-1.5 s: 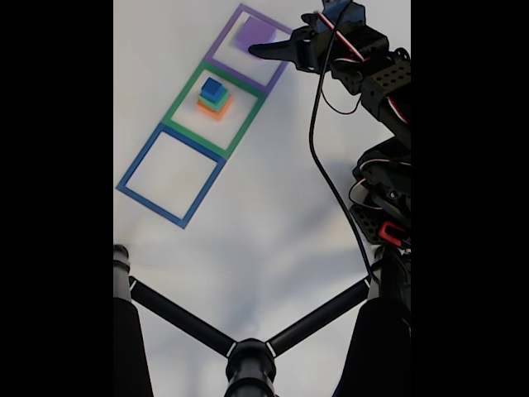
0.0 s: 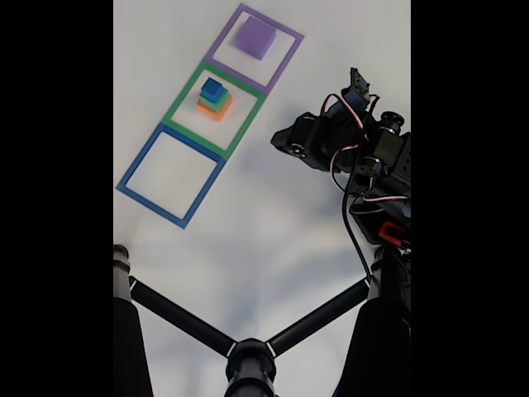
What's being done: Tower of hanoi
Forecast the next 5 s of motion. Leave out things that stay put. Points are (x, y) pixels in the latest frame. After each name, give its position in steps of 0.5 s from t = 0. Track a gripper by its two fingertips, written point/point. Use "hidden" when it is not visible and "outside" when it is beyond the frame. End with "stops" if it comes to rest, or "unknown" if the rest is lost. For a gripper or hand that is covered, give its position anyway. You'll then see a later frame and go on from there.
black robot gripper: (272, 141)/(276, 138) (272, 141)/(276, 138) (272, 141)/(276, 138) (272, 141)/(276, 138) (271, 144)/(275, 140) (271, 144)/(275, 140) (268, 129)/(272, 126) (267, 108)/(272, 107) (274, 67)/(286, 60) (308, 85)/(342, 55) (286, 80)/(336, 48)

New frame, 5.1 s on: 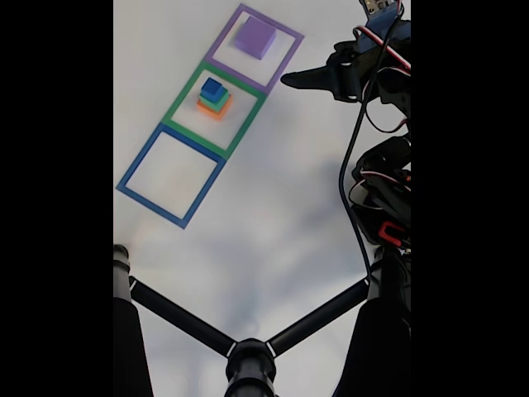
black robot gripper: (282, 79)/(335, 46) (273, 79)/(326, 47) (264, 79)/(317, 47) (257, 79)/(311, 45) (248, 70)/(300, 33) (239, 65)/(290, 26) (228, 62)/(277, 19) (222, 62)/(270, 16) (223, 68)/(270, 22) (224, 69)/(271, 25) (228, 62)/(272, 26)

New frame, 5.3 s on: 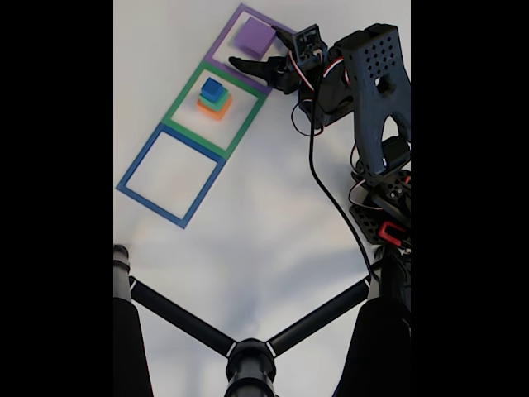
large purple cube: (255, 38) (255, 38) (255, 38) (253, 37) (250, 36) (244, 6) (234, 29) (223, 66) (212, 103) (181, 150) (178, 163)
black robot gripper: (230, 60)/(272, 26) (234, 54)/(273, 27) (239, 47)/(271, 29) (241, 50)/(272, 33) (238, 51)/(270, 33) (231, 21)/(263, 6) (224, 46)/(253, 22) (216, 85)/(243, 51) (208, 124)/(233, 79) (182, 171)/(195, 127) (179, 184)/(189, 143)

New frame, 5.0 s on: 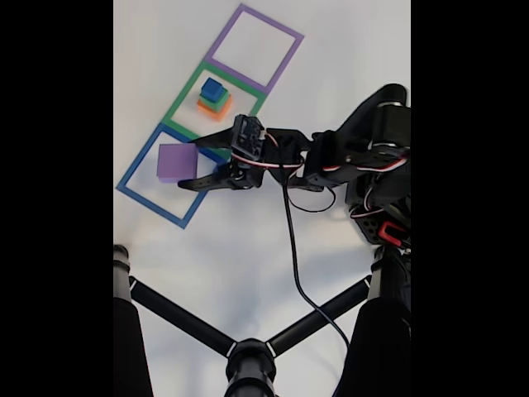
large purple cube: (178, 163) (174, 170) stops
black robot gripper: (179, 184)/(189, 143) (175, 189)/(184, 151) (173, 191)/(182, 152) (171, 192)/(180, 154) (173, 204)/(179, 153) (158, 179)/(169, 130) (189, 125)/(201, 98) (246, 81)/(257, 67) (235, 98)/(265, 60) (216, 105)/(248, 64) (205, 110)/(234, 70)

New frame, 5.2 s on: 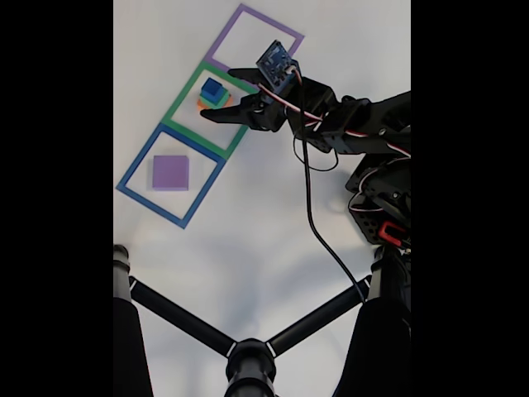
small blue cube: (212, 89) (212, 89) (212, 89) (212, 89) (213, 89) (214, 88) (210, 76) (244, 55) (264, 91) (202, 136) (173, 150)
black robot gripper: (201, 112)/(229, 72) (192, 118)/(218, 76) (190, 116)/(216, 76) (193, 112)/(215, 79) (199, 100)/(215, 78) (204, 93)/(216, 78) (200, 83)/(212, 66) (234, 65)/(250, 46) (255, 104)/(269, 82) (194, 147)/(204, 122) (165, 160)/(172, 140)

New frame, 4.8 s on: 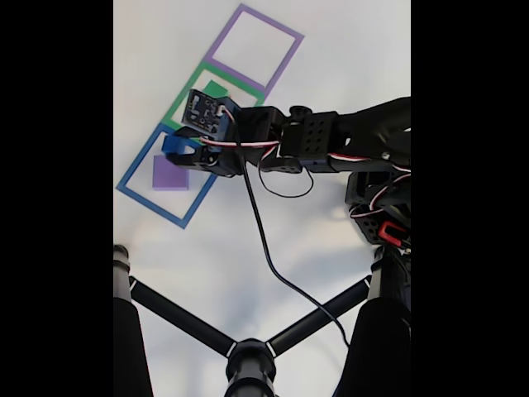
small blue cube: (174, 145) (171, 158) (166, 161) (168, 164) stops
black robot gripper: (166, 155)/(174, 134) (164, 168)/(169, 148) (159, 170)/(164, 151) (161, 173)/(165, 154) (159, 165)/(164, 145) (153, 138)/(159, 120) (171, 109)/(179, 92) (288, 69)/(296, 55) (255, 83)/(272, 56) (222, 97)/(249, 58) (196, 110)/(229, 61)

